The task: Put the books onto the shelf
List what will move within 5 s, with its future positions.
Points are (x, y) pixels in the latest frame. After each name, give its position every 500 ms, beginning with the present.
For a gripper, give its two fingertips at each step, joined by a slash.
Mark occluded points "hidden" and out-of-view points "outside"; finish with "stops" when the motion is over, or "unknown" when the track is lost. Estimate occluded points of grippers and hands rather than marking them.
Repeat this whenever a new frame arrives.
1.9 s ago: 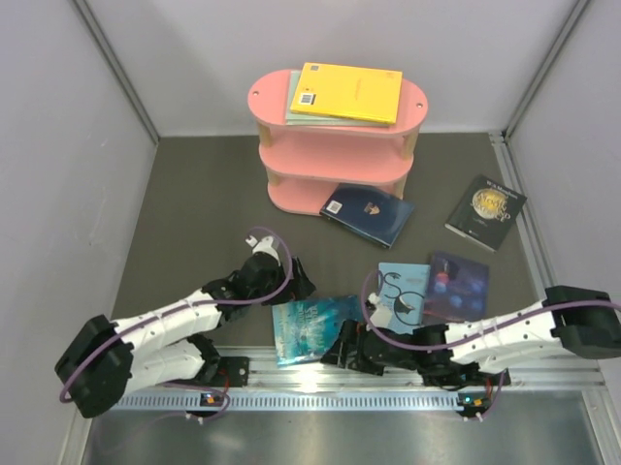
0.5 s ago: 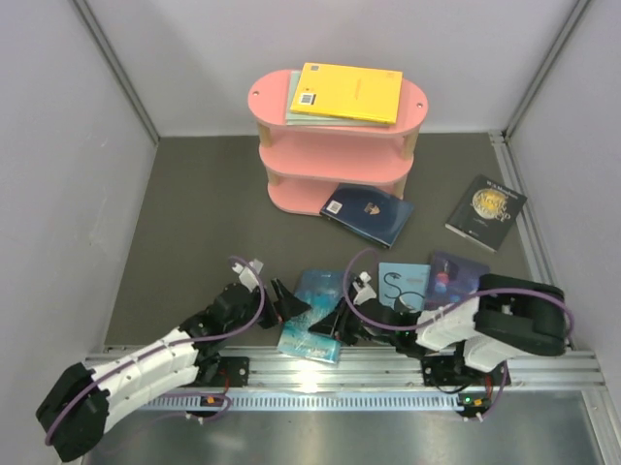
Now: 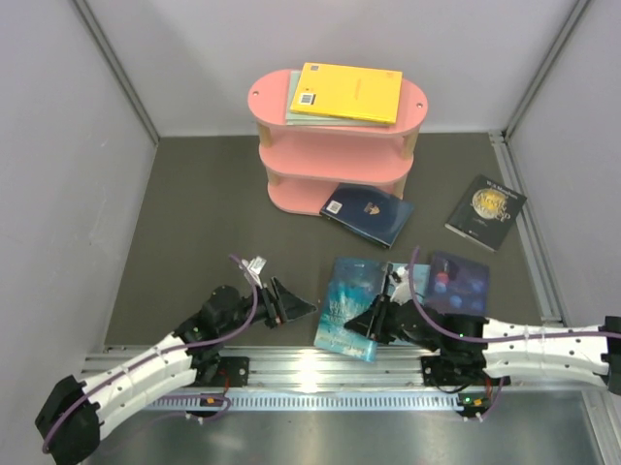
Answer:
teal book: (351, 308) (341, 308) (333, 305) (327, 299) (327, 291) (352, 273) (353, 263) (352, 253) (360, 237) (359, 220) (364, 208)
robot's left gripper: (305, 313)/(316, 307) (311, 311)/(320, 305) (320, 303)/(320, 302) (321, 300)/(322, 299) (313, 290)/(316, 286) (342, 276)/(345, 272) (339, 263)/(341, 259) (340, 252)/(343, 248) (353, 238)/(356, 233) (345, 220)/(347, 215) (354, 213)/(358, 207)
robot's right gripper: (346, 324)/(351, 325) (337, 326)/(340, 326) (329, 324)/(330, 323) (342, 305)/(353, 304) (424, 266)/(443, 273) (436, 274)/(459, 281) (449, 274)/(471, 281) (450, 274)/(471, 282) (448, 274)/(469, 282) (446, 275)/(468, 282) (443, 276)/(466, 284)

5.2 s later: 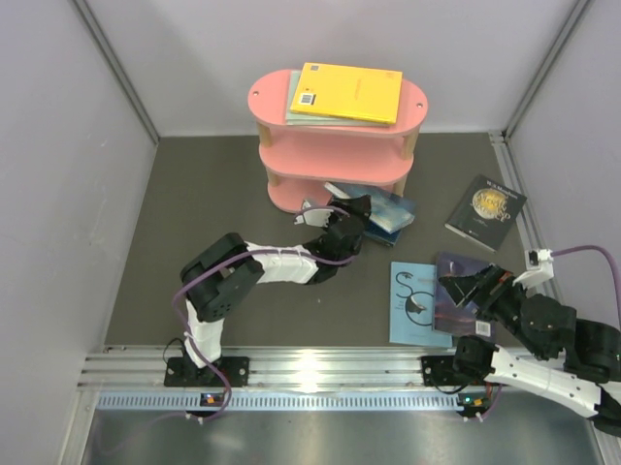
teal book: (370, 204) (373, 215) (373, 216) (374, 216) (375, 217) (375, 218) (375, 219) (375, 221) (369, 212) stops
pink three-tier shelf: (338, 145) (338, 145) (338, 145) (338, 145) (338, 145) (338, 145) (338, 145) (338, 145) (345, 137) stops
robot's left gripper: (361, 207)/(367, 195) (362, 230)/(373, 206) (352, 234)/(370, 210) (350, 232)/(362, 217) (346, 230)/(357, 216) (332, 225)/(340, 214) (327, 220)/(336, 210) (330, 215)/(339, 205) (337, 196)/(345, 186) (315, 211)/(334, 191) (282, 234)/(303, 214)
robot's right gripper: (441, 277)/(464, 285) (443, 277)/(465, 286) (435, 279)/(459, 288) (433, 280)/(457, 288) (434, 279)/(458, 287) (432, 279)/(457, 287) (428, 277)/(455, 286) (428, 278)/(454, 286) (426, 276)/(454, 284) (411, 273)/(441, 279) (400, 263)/(400, 263)

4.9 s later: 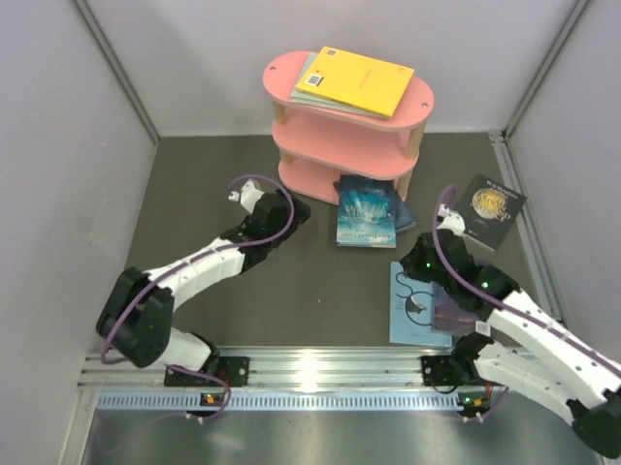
teal book: (367, 210) (367, 210) (367, 208) (368, 207) (366, 203) (362, 197) (357, 187) (351, 172) (348, 162) stops
navy book with crest: (376, 204) (376, 204) (372, 206) (370, 206) (368, 204) (366, 200) (363, 192) (358, 180) (356, 172) stops
robot's left gripper: (286, 227)/(307, 207) (261, 266)/(284, 251) (260, 281)/(281, 269) (260, 278)/(281, 266) stops
robot's right gripper: (402, 261)/(402, 261) (375, 270)/(375, 270) (378, 253)/(378, 253) (402, 238)/(402, 238) (382, 245)/(382, 245) (368, 241)/(368, 241) (355, 233)/(355, 233) (339, 211)/(339, 211) (323, 197)/(323, 197) (339, 191)/(360, 200) (406, 243)/(441, 251)

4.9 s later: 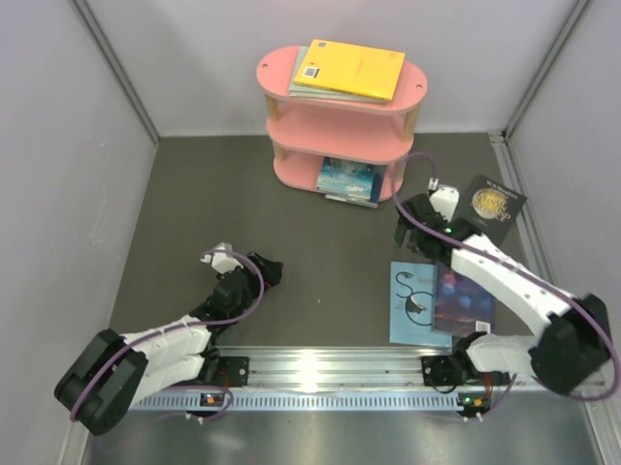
purple book: (465, 296) (465, 296) (465, 296) (465, 296) (472, 299) (445, 289) (394, 283) (376, 277) (369, 271) (362, 264) (350, 255)
light blue book: (420, 304) (420, 304) (420, 304) (420, 304) (419, 308) (405, 308) (364, 305) (354, 304) stops
robot's left gripper: (258, 276)/(280, 263) (257, 272)/(277, 260) (256, 273)/(277, 261) (256, 275)/(278, 262) (256, 275)/(277, 262) (256, 275)/(278, 263) (285, 277)/(303, 271) (318, 288)/(332, 282) (318, 296)/(331, 290) (311, 269)/(319, 267) (303, 267)/(312, 269)
robot's right gripper: (406, 238)/(441, 248) (426, 266)/(458, 264) (428, 260)/(457, 254) (443, 261)/(470, 252) (450, 267)/(452, 266) (422, 226)/(425, 226) (405, 243)/(408, 243) (380, 244)/(382, 244) (386, 234)/(388, 235) (395, 228)/(397, 229) (384, 221)/(385, 223)

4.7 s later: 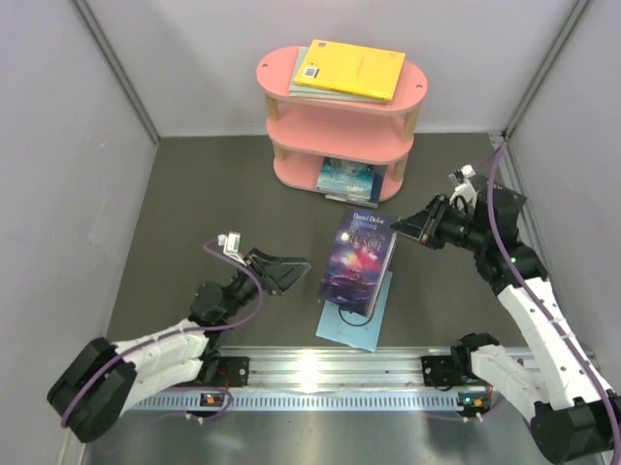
purple book: (359, 262) (346, 252) (327, 268) (326, 273) (315, 272) (307, 262) (308, 255) (319, 252) (332, 250) (336, 229) (343, 195)
robot's left gripper: (305, 258)/(309, 262) (305, 271)/(315, 271) (309, 274)/(312, 274) (308, 274)/(309, 275) (297, 273)/(299, 272) (290, 265)/(292, 264) (289, 257)/(290, 256) (286, 254)/(286, 252) (280, 268)/(291, 262) (272, 270)/(289, 263) (272, 268)/(290, 261)
robot's right gripper: (392, 226)/(394, 227) (379, 217)/(380, 218) (357, 230)/(357, 232) (355, 231)/(359, 238) (343, 303)/(349, 308) (329, 311)/(333, 314) (320, 300)/(324, 304) (308, 289)/(309, 290) (331, 284)/(333, 286) (337, 252)/(338, 254) (340, 216)/(340, 220)

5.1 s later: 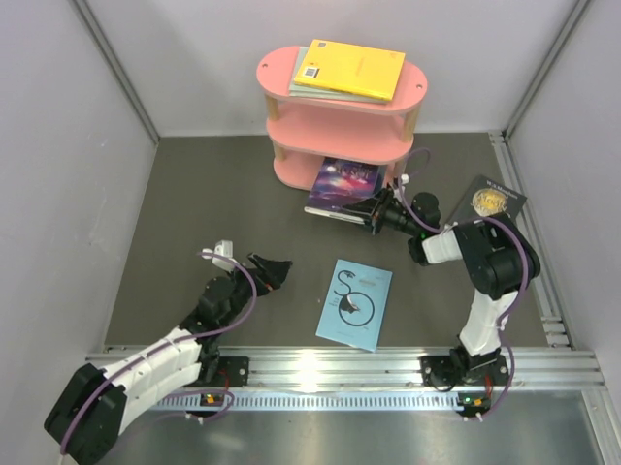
purple book: (345, 184) (349, 166) (351, 168) (352, 171) stops
light blue book: (354, 304) (354, 304) (354, 304) (354, 304) (354, 304) (357, 306) (360, 308) (364, 309) (374, 309) (374, 296) (362, 276)
robot's left gripper: (272, 267)/(290, 261) (273, 267)/(291, 260) (274, 267)/(292, 260) (274, 268)/(292, 260) (274, 269)/(293, 262) (274, 269)/(293, 262) (280, 281)/(301, 275) (345, 284)/(364, 285) (359, 282)/(372, 280) (356, 302)/(366, 298) (359, 283)/(366, 285)
robot's right gripper: (342, 208)/(342, 211) (347, 183)/(347, 186) (348, 179)/(347, 182) (356, 170)/(351, 193) (358, 184)/(354, 206) (360, 199)/(356, 222) (381, 232)/(400, 242) (378, 292)/(402, 302) (371, 296)/(382, 304) (384, 289)/(386, 291) (365, 260)/(367, 261)

